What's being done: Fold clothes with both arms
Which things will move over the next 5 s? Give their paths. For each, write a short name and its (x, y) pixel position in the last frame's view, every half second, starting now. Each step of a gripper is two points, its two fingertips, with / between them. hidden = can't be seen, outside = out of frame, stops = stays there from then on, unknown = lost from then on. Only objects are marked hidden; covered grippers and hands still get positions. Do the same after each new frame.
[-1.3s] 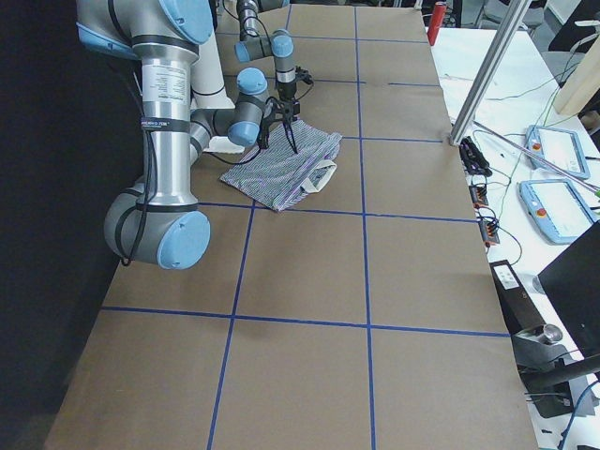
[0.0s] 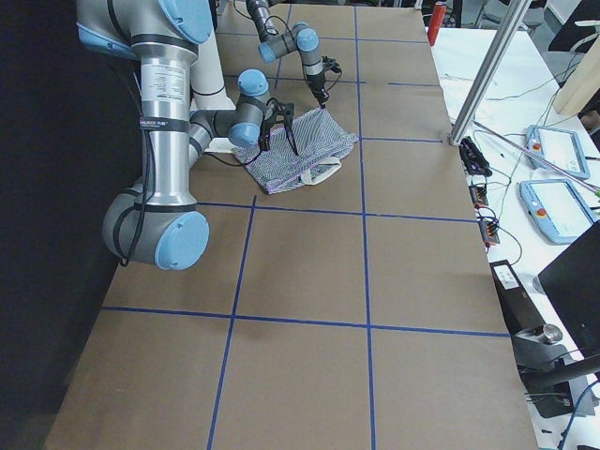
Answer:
striped shirt: (298, 151) (311, 146) (324, 142) (337, 137) stops
robot's left gripper: (319, 110)/(320, 110) (354, 104)/(354, 105) (377, 113)/(377, 114) (390, 115)/(390, 115) (393, 114)/(396, 116) (379, 97)/(383, 105) (364, 78)/(367, 86) (360, 74)/(363, 82) stops
robot's right gripper: (271, 127)/(268, 149) (271, 127)/(268, 148) (272, 126)/(269, 148) (272, 126)/(269, 148) (275, 131)/(272, 152) (287, 133)/(285, 152) (293, 128)/(292, 144) (295, 130)/(295, 144) (292, 138)/(293, 150) (290, 144)/(291, 155) (292, 151)/(293, 163)

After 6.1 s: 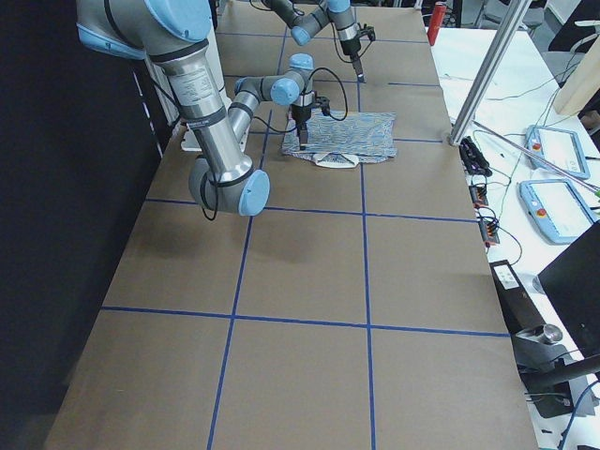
robot's right gripper: (303, 136)/(307, 148) (302, 143)/(307, 155) (299, 147)/(303, 159) (299, 149)/(304, 161) (300, 156)/(304, 167) (300, 161)/(305, 173) (310, 143)/(315, 154) (313, 145)/(318, 156) (310, 149)/(316, 160) (312, 153)/(318, 163) (314, 165)/(320, 176)

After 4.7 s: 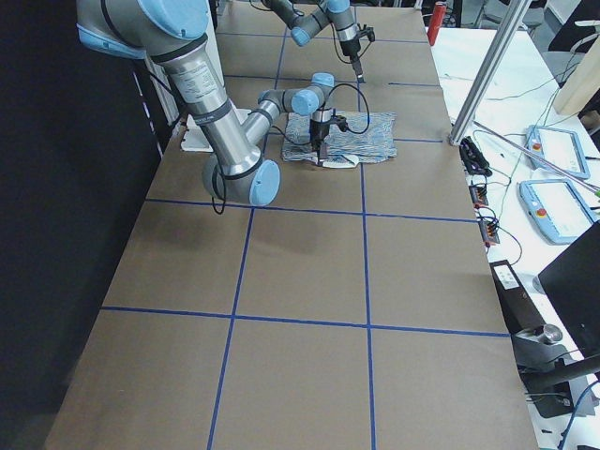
striped shirt: (338, 138) (335, 147) stops
robot's right gripper: (314, 156)/(319, 166) (314, 171)/(320, 182) (322, 169)/(330, 180) (340, 158)/(348, 169) (350, 147)/(357, 158) (352, 153)/(360, 162) stops

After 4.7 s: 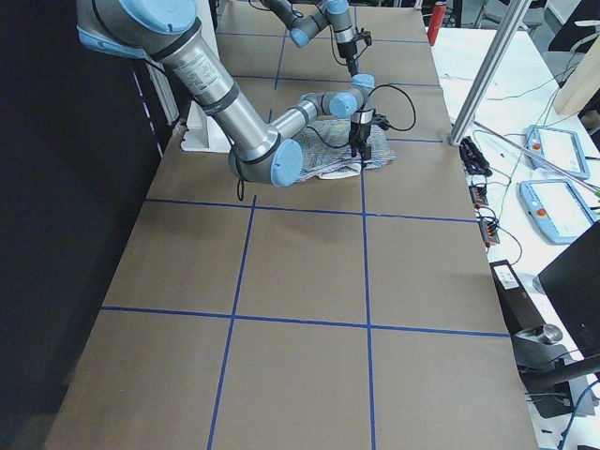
robot's right gripper: (354, 157)/(363, 167) (354, 159)/(359, 166) (355, 162)/(356, 164) (360, 165)/(360, 165) (363, 171)/(364, 172) (368, 173)/(377, 183) (373, 175)/(385, 186) (372, 157)/(383, 170) (366, 160)/(376, 173) (365, 170)/(375, 183) (370, 170)/(380, 184)

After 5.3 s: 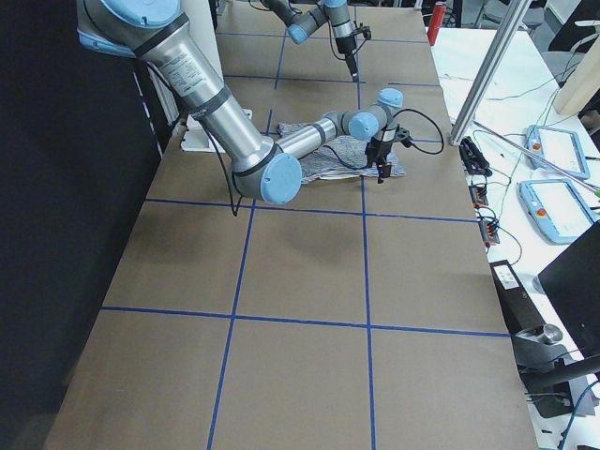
robot's left gripper: (345, 83)/(349, 88) (302, 107)/(310, 114) (282, 117)/(290, 125) (278, 120)/(286, 129) (279, 122)/(287, 130) (281, 126)/(286, 131) (285, 129)/(285, 129) (284, 122)/(284, 122) stops
robot's right gripper: (365, 163)/(375, 179) (354, 150)/(361, 169) (352, 147)/(358, 165) (351, 149)/(357, 167) (351, 151)/(357, 169) (351, 151)/(357, 170) (351, 152)/(356, 171) (341, 150)/(342, 168) (316, 135)/(308, 151) (301, 143)/(291, 157) (296, 153)/(285, 166)

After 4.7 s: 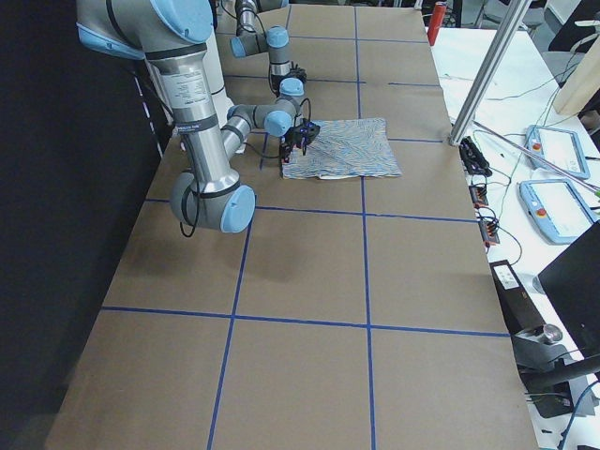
striped shirt: (338, 149) (338, 149) (338, 149) (338, 149) (338, 149) (337, 148) (335, 147) (330, 146) (323, 144) (328, 143) (337, 143)
robot's left gripper: (283, 119)/(283, 119) (283, 119)/(283, 119) (283, 119)/(283, 119) (283, 119)/(283, 119) (283, 119)/(283, 119) (283, 119)/(283, 119) (274, 117)/(274, 117) (261, 108)/(261, 108) (271, 105)/(271, 105) (312, 102)/(312, 102) (354, 102)/(357, 105)
robot's right gripper: (298, 149)/(287, 163) (296, 154)/(284, 168) (294, 158)/(283, 170) (291, 162)/(285, 168) (290, 160)/(285, 165) (289, 158)/(288, 159) (283, 145)/(282, 146) (269, 139)/(268, 140) (273, 136)/(272, 137) (317, 137)/(316, 138) (369, 147)/(364, 155)

